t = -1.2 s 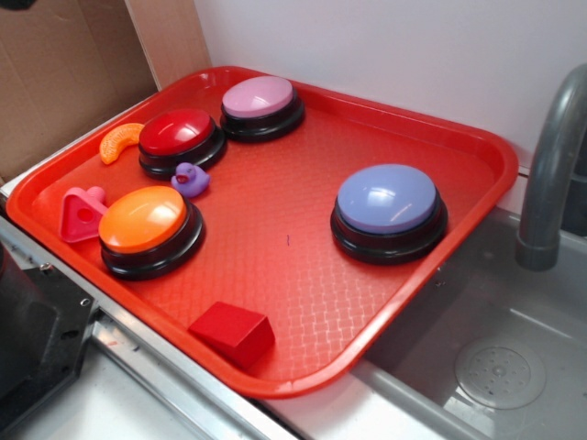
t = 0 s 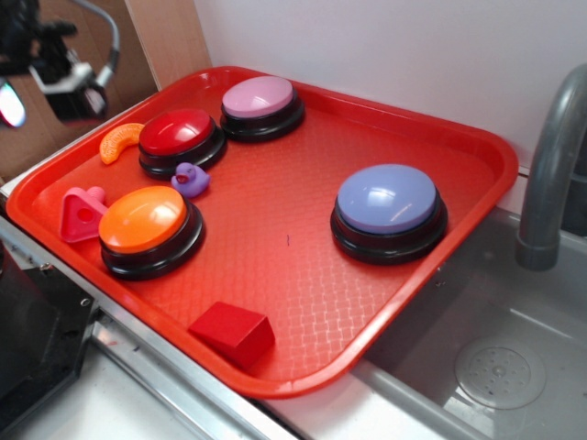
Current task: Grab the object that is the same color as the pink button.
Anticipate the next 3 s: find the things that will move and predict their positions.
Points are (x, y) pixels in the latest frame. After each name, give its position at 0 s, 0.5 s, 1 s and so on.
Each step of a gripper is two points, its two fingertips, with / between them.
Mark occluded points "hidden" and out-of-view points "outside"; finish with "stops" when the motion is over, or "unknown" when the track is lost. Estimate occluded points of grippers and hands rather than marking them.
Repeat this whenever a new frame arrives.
pink triangular toy: (83, 214) (83, 214) (83, 214) (89, 214) (91, 184) (91, 146) (92, 124)
robot's right gripper: (24, 124)/(91, 118) (48, 184)/(115, 169) (67, 200)/(133, 187) (73, 218)/(137, 201) (84, 221)/(123, 208) (83, 199)/(119, 192) (129, 89)/(165, 90)

